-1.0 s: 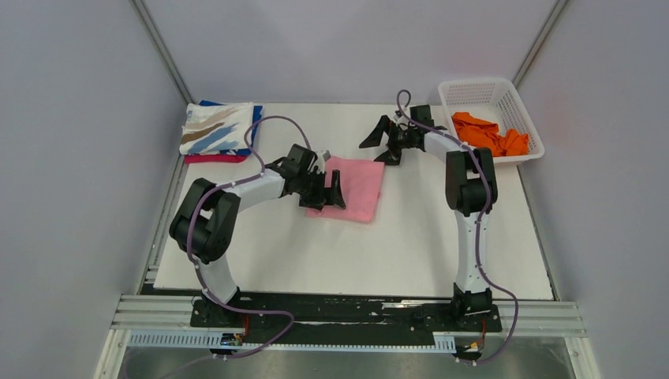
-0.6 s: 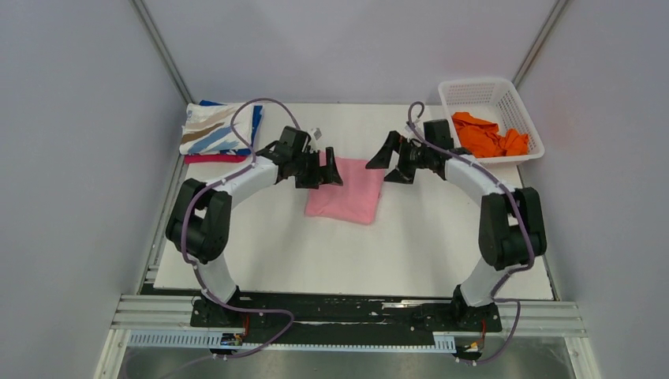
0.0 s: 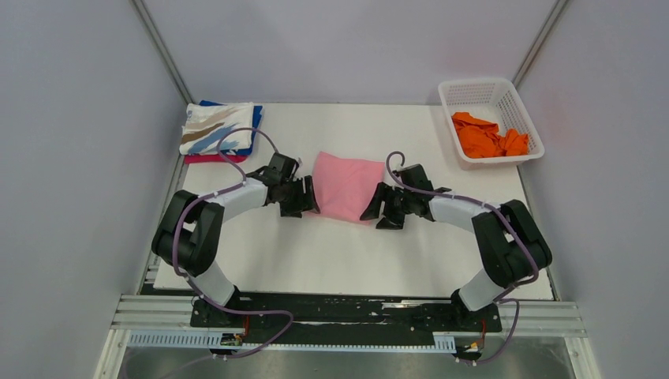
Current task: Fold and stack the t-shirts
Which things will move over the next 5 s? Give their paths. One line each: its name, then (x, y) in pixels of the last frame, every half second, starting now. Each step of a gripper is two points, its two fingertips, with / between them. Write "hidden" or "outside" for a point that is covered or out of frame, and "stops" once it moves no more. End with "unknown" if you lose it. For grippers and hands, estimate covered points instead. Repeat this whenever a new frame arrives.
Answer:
folded pink t-shirt: (347, 187) (345, 190) (341, 198) (340, 203) (337, 201) (324, 193) (303, 172) (268, 136) (249, 117) (242, 106) (235, 105)
robot's left gripper: (302, 216)/(320, 212) (313, 211)/(313, 211) (305, 226)/(305, 226) (289, 200)/(314, 195) (300, 198)/(321, 195) (319, 195)/(319, 195) (288, 154)/(288, 154) (254, 117)/(254, 117) (248, 106)/(248, 106) (243, 87)/(243, 87) (231, 87)/(231, 87)
robot's right gripper: (361, 218)/(376, 225) (365, 221)/(365, 222) (369, 233)/(370, 233) (373, 207)/(395, 216) (404, 195)/(429, 207) (411, 197)/(438, 209) (415, 196)/(443, 208) (423, 196)/(450, 210) stops

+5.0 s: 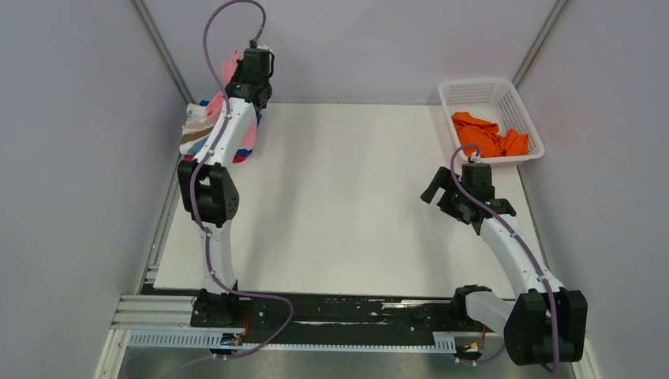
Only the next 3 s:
folded pink t-shirt: (234, 105) (229, 120) (224, 121) stops
robot's left gripper: (229, 89)/(229, 89) (215, 103)/(215, 103) (203, 107)/(205, 108) (180, 100)/(207, 103) (190, 106)/(219, 102) (253, 170)/(280, 164) (269, 200)/(297, 196)

